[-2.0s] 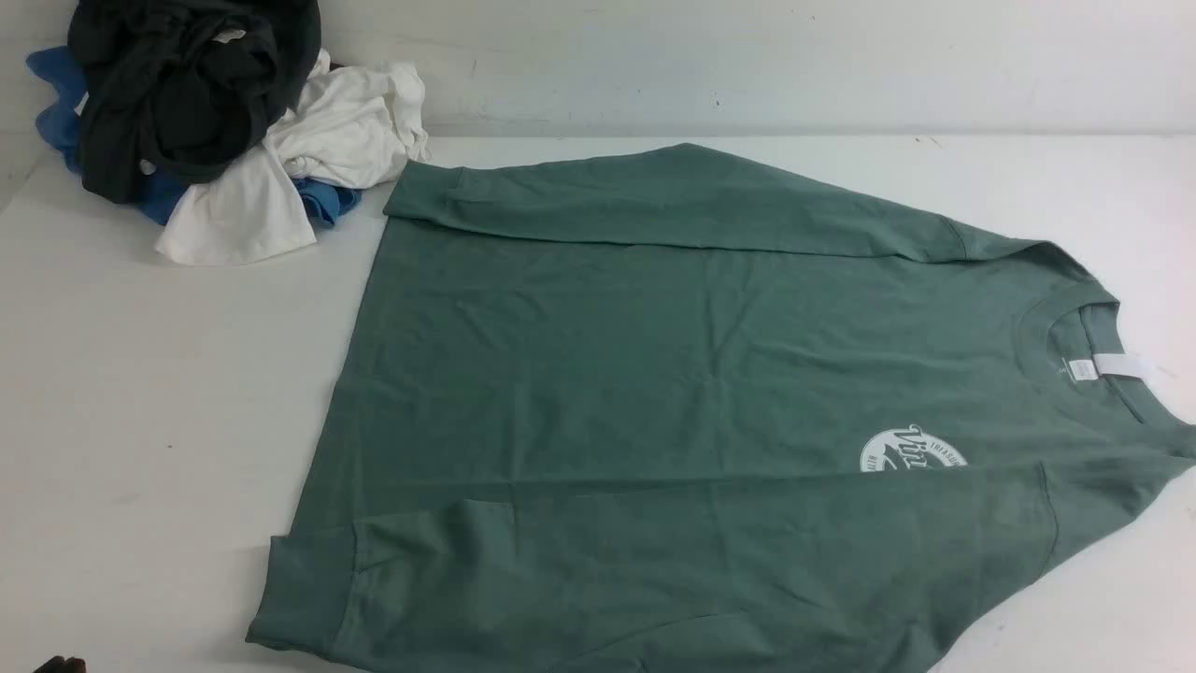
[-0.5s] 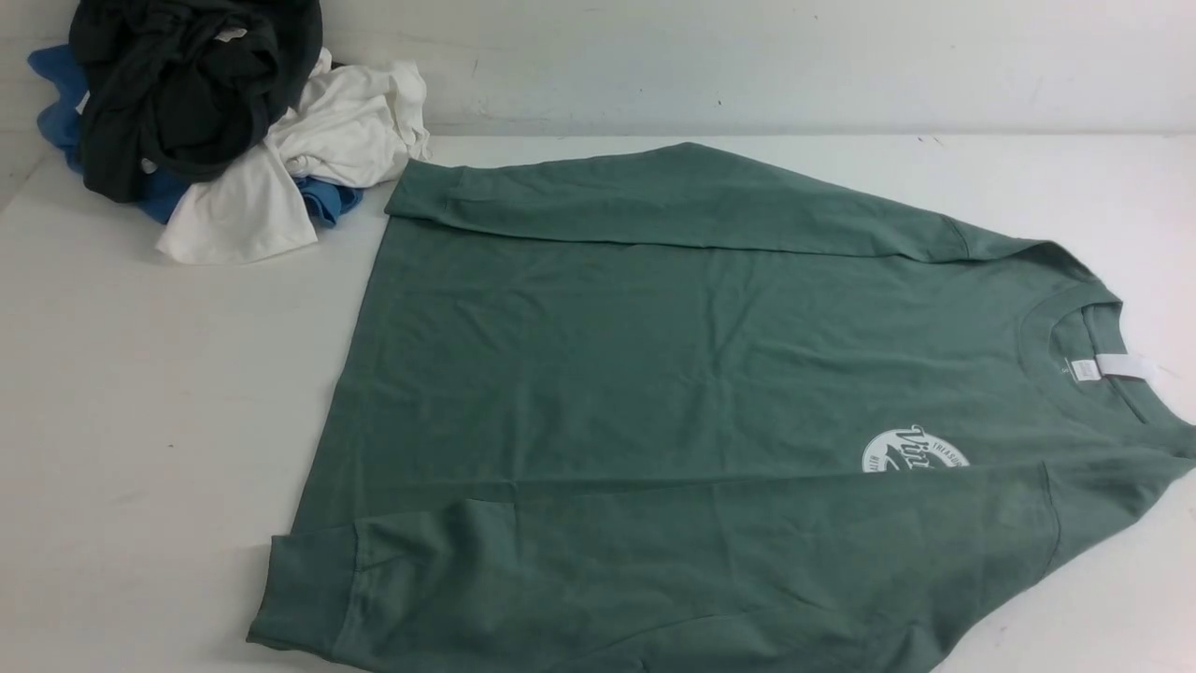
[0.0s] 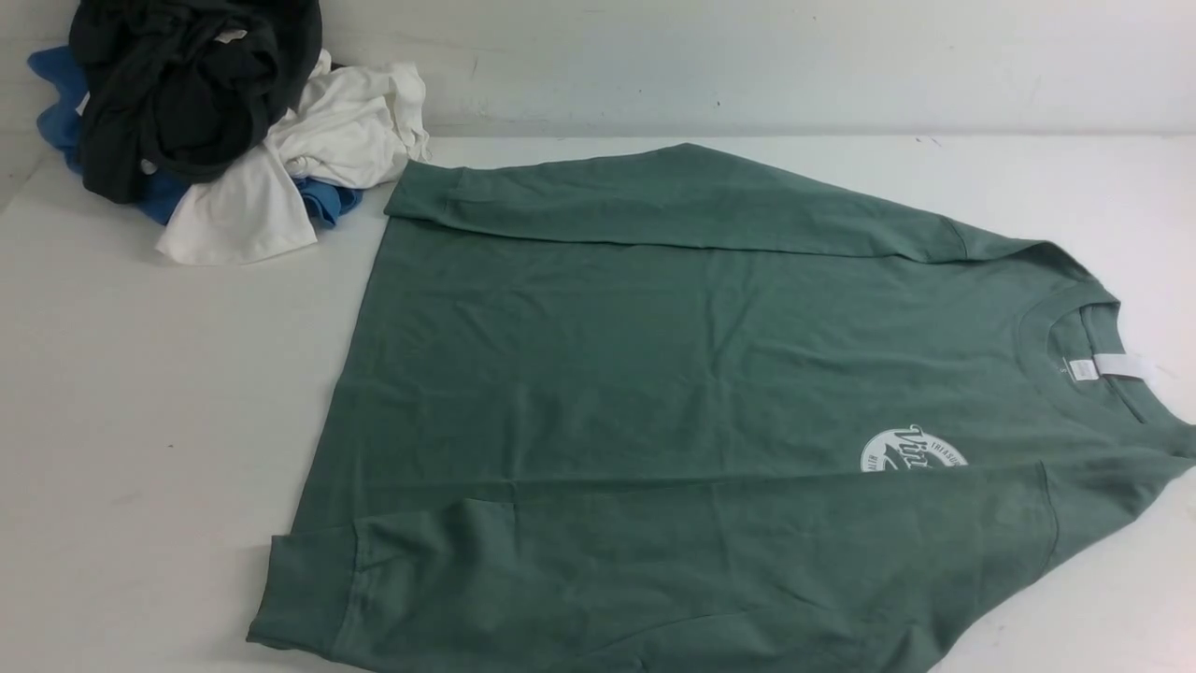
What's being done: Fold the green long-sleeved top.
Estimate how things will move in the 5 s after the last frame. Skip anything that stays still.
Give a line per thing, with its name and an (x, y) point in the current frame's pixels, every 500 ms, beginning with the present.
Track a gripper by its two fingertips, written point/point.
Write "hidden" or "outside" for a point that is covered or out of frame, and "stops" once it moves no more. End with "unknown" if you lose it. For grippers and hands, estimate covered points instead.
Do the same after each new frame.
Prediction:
robot's left gripper: outside (217, 470)/(217, 470) (259, 547)/(306, 558) (283, 542)/(286, 542) (348, 224)/(350, 226) (413, 255)/(423, 259) (424, 198)/(455, 207) (414, 216)/(450, 217) (389, 224)/(425, 223) (416, 182)/(419, 183) (376, 242)/(380, 242)
robot's right gripper: outside (1123, 480)/(1124, 480) (908, 529)/(908, 529) (876, 526)/(876, 525) (877, 526)/(878, 526) (881, 514)/(882, 513) (791, 523)/(792, 523) (819, 577)/(820, 577) (805, 534)/(806, 533) (801, 533)/(802, 532) (810, 527)/(811, 526)

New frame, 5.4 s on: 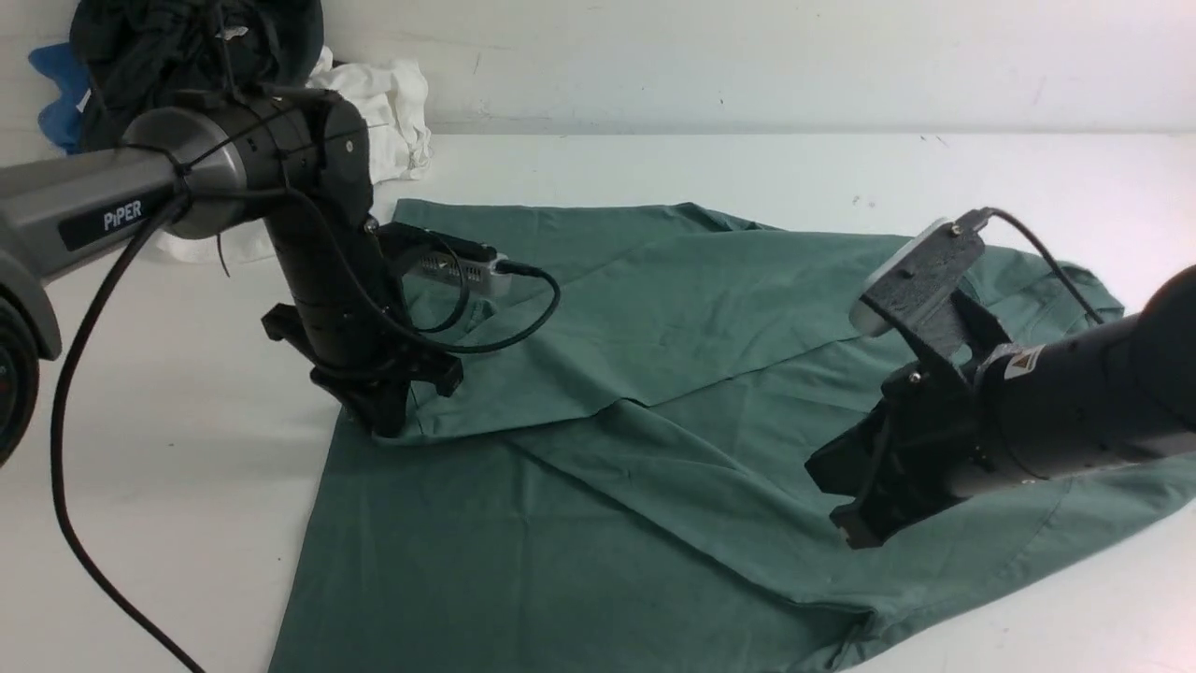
green long-sleeved top: (673, 437) (673, 437) (673, 437) (668, 437) (663, 437) (662, 417) (662, 384) (660, 357) (665, 342) stops
robot's left gripper: (388, 430)/(392, 431) (374, 387)/(398, 402) (388, 465)/(434, 515) (332, 654)/outside (252, 563)/(253, 565) (181, 480)/(182, 482) (169, 496)/(171, 498) (268, 216)/(270, 217) (311, 216)/(357, 232) (484, 222)/(499, 226) (634, 314)/(634, 314)
robot's right gripper: (821, 471)/(821, 470) (824, 471)/(825, 470) (826, 543)/(827, 542) (813, 561)/(813, 559) (978, 607)/(981, 600) (1010, 654)/(1027, 569) (1077, 558)/(1079, 556) (1018, 244)/(1020, 243) (965, 237)/(1010, 213) (788, 314)/(789, 314) (752, 375)/(752, 375)

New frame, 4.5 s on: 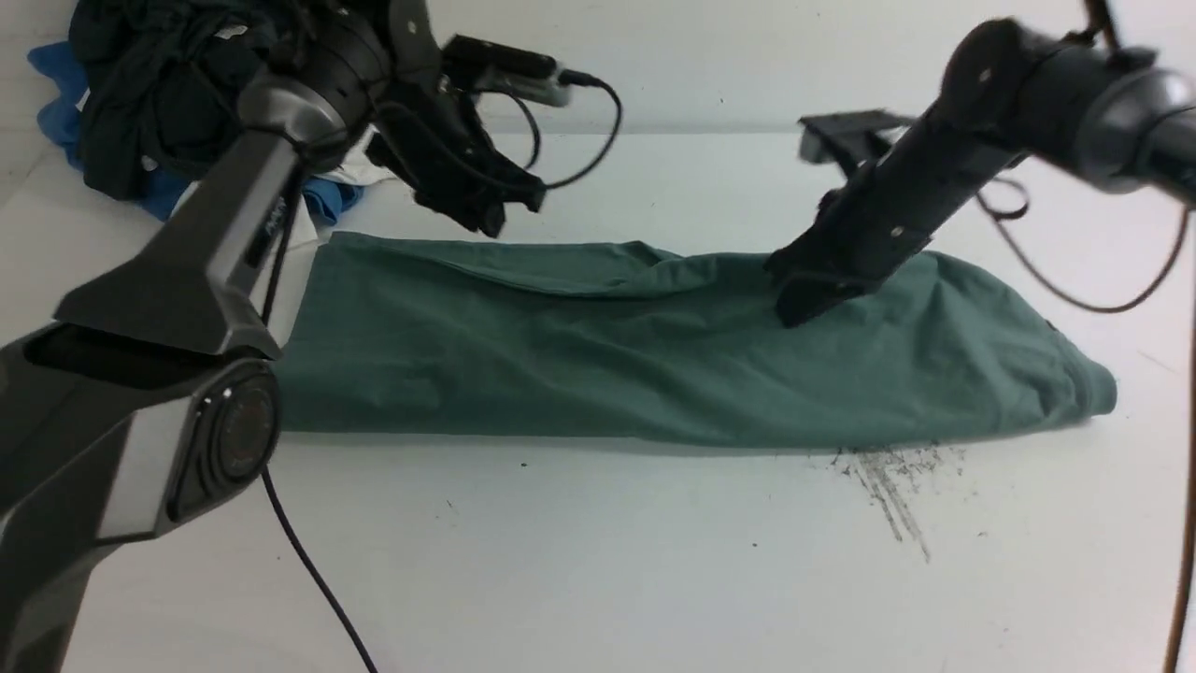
green long-sleeved top: (673, 342) (673, 342) (675, 338) (679, 336) (680, 336) (680, 338) (678, 338) (727, 338) (762, 339) (658, 341) (613, 343)
robot's left gripper: (484, 222)/(499, 226) (634, 314)/(634, 314) (642, 337)/(642, 337) (562, 253)/(562, 253) (483, 212)/(483, 212) (377, 448)/(377, 448) (294, 174)/(294, 174) (9, 397)/(9, 397) (86, 505)/(86, 505) (125, 497)/(125, 497) (137, 495)/(137, 495)
robot's right gripper: (788, 314)/(789, 314) (752, 375)/(752, 375) (760, 377)/(760, 377) (783, 376)/(783, 376) (864, 282)/(864, 282) (1028, 299)/(1088, 298) (1022, 376)/(1095, 379) (1067, 373)/(1077, 374) (1020, 162)/(1026, 163) (552, 267)/(558, 266) (445, 294)/(492, 281)

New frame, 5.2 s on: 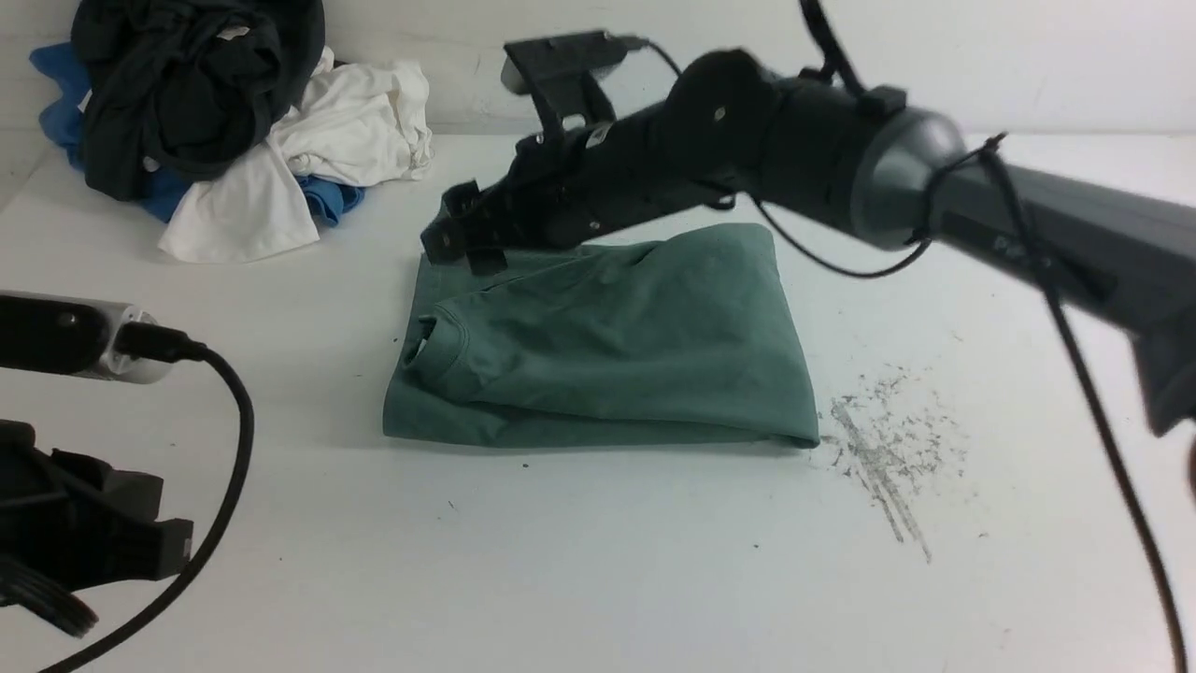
robot's left gripper: (146, 498)/(146, 498) (413, 325)/(413, 325) (500, 351)/(500, 351) (489, 271)/(489, 271) (487, 330)/(487, 330) (342, 132)/(342, 132) (32, 371)/(33, 371) (64, 526)/(64, 526) stops
robot's right gripper: (431, 244)/(499, 220) (711, 215)/(723, 209) (689, 282)/(689, 282) (673, 224)/(673, 224) (718, 358)/(718, 358) (934, 20)/(934, 20) (1136, 236)/(1136, 236) outside outside outside outside

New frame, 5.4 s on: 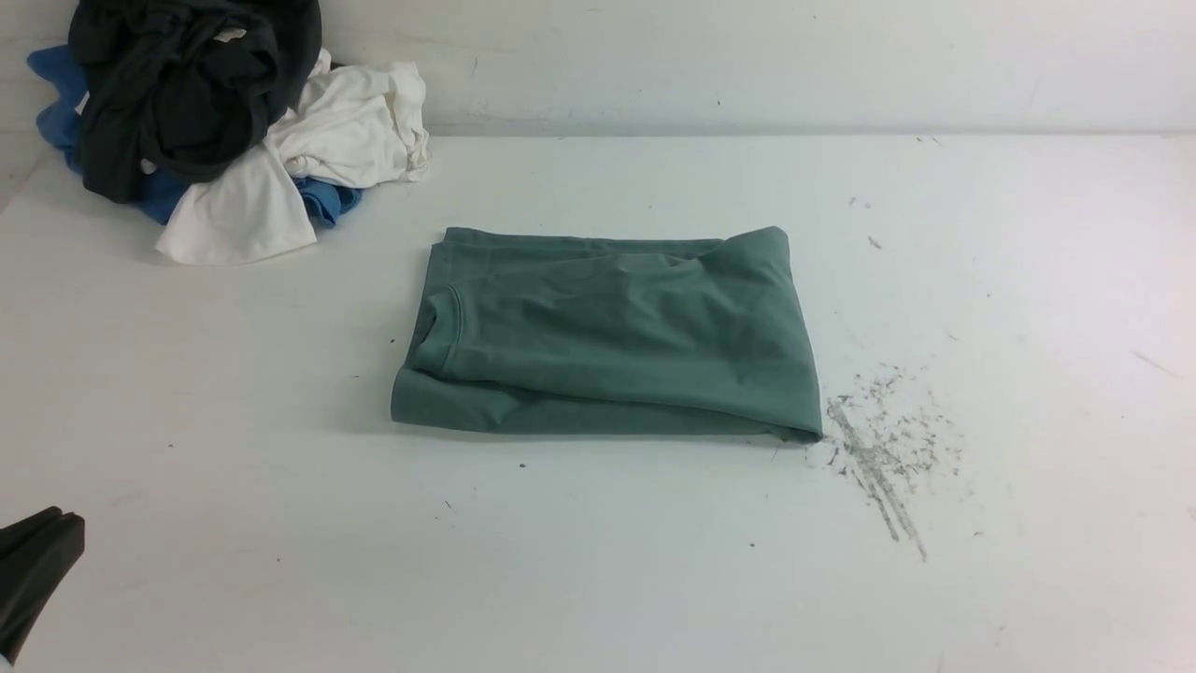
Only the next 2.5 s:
robot's left gripper: (68, 534)/(68, 534) (68, 535)/(68, 536) (36, 591)/(36, 591) outside stops

